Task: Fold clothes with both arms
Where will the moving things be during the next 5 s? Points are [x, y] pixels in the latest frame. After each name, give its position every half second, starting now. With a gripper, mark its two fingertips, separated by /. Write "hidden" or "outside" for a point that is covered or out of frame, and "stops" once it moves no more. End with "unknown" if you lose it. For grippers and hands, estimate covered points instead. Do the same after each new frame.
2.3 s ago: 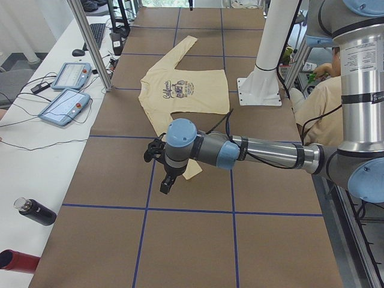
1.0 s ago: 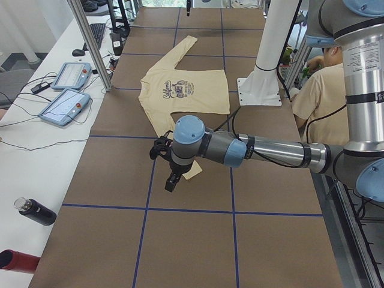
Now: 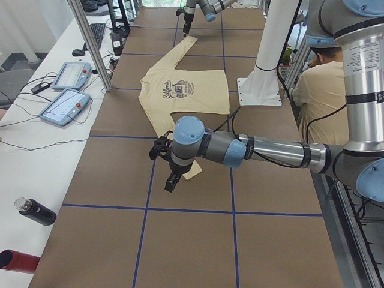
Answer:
robot's left gripper: [171, 189]/[182, 171] [171, 188]/[182, 170] [171, 187]/[182, 169] [171, 187]/[182, 169] [171, 187]/[182, 169] [170, 185]/[182, 167] [171, 186]/[182, 168] [170, 185]/[182, 167] [170, 184]/[182, 167] [170, 182]/[182, 165] [173, 175]/[184, 158]
robot's right gripper: [185, 37]/[188, 34] [186, 38]/[189, 35] [187, 38]/[189, 35] [189, 37]/[189, 37] [185, 36]/[185, 36] [175, 44]/[175, 44] [167, 59]/[167, 59] [165, 82]/[166, 82] [167, 96]/[167, 96] [159, 96]/[160, 96] [148, 89]/[158, 92]

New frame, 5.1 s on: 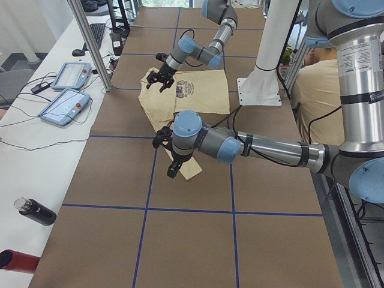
robot's left gripper: [173, 174]/[184, 157] [178, 175]/[187, 159] [183, 179]/[190, 163] [184, 185]/[192, 171] [181, 182]/[188, 169] [184, 181]/[190, 170] [187, 181]/[191, 173] [190, 169]/[190, 168] [183, 125]/[183, 125] [175, 83]/[175, 83] [161, 56]/[161, 55]
robot's right gripper: [148, 89]/[159, 92] [158, 82]/[169, 84] [168, 72]/[177, 72] [170, 71]/[178, 70] [170, 71]/[178, 70] [170, 71]/[179, 70] [171, 71]/[179, 71] [171, 71]/[180, 70] [177, 61]/[184, 60] [178, 55]/[184, 52] [179, 42]/[182, 37]

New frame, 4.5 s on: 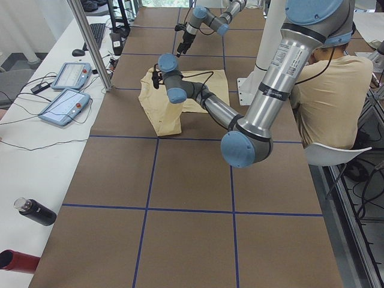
robot's left gripper: [175, 82]/[175, 82] [161, 55]/[161, 55] [157, 48]/[157, 48] [157, 49]/[156, 48] [163, 53]/[160, 43] [170, 64]/[167, 53] [174, 74]/[172, 62] stops
robot's right gripper: [178, 55]/[184, 51] [179, 42]/[182, 37] [180, 38]/[181, 33] [180, 38]/[182, 33] [182, 47]/[185, 44] [193, 62]/[200, 60] [207, 69]/[214, 67] [212, 70]/[220, 68] [216, 70]/[223, 67] stops

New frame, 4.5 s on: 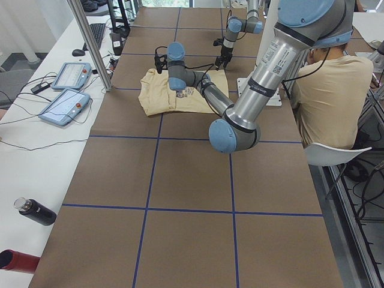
robot's left gripper: [176, 77]/[173, 64] [176, 77]/[173, 63] [175, 77]/[172, 63] [175, 76]/[172, 63] [177, 79]/[175, 65] [196, 95]/[192, 82] [223, 108]/[218, 97] [232, 114]/[227, 105] [232, 114]/[228, 106] [230, 111]/[230, 111] [231, 112]/[230, 110]
robot's right gripper: [217, 70]/[224, 67] [218, 71]/[225, 68] [219, 71]/[224, 69] [221, 71]/[223, 70] [223, 68]/[223, 68] [230, 66]/[230, 66] stops

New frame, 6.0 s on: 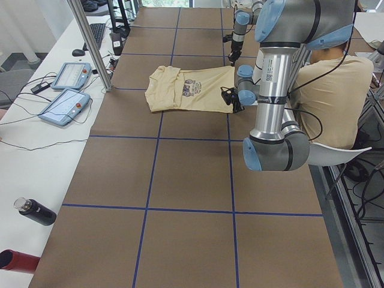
robot's left gripper: [236, 113]/[234, 110] [235, 112]/[234, 111] [236, 114]/[233, 109] [236, 113]/[234, 109] [236, 113]/[234, 109] [236, 113]/[234, 109] [236, 113]/[234, 110] [236, 113]/[234, 110] [234, 112]/[234, 112] [234, 108]/[233, 108] [235, 103]/[235, 103]

